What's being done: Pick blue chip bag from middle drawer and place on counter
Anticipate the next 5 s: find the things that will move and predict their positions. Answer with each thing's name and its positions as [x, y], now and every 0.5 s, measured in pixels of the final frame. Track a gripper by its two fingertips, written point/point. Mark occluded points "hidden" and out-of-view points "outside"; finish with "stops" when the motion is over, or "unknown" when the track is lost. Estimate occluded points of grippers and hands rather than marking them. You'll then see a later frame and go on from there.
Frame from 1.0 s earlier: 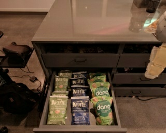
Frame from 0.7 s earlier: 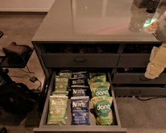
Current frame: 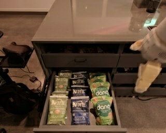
robot gripper: [130, 48]/[138, 91] [117, 68]/[122, 105] [111, 77]/[111, 109] [107, 82]/[103, 111] [102, 84]/[96, 112] [98, 85]/[93, 114] [89, 88]/[86, 116] [87, 90]/[83, 116] [85, 93]/[80, 118] [83, 95]/[78, 120] [83, 96]/[77, 121]

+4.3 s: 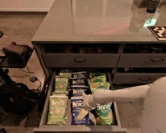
blue Kettle chip bag: [80, 111] [81, 111] [81, 111] [81, 112] [81, 113] [80, 114] [80, 113] [81, 111] [83, 105] [84, 92] [85, 80]
robot gripper: [83, 95]/[78, 119] [83, 96]/[77, 120] [83, 97]/[76, 121] [83, 99]/[76, 121] [81, 103]/[76, 118] [80, 106]/[77, 115] [80, 105]/[77, 112] [81, 102]/[78, 109] [84, 96]/[81, 104] [88, 81]/[84, 88] [90, 68]/[85, 76]

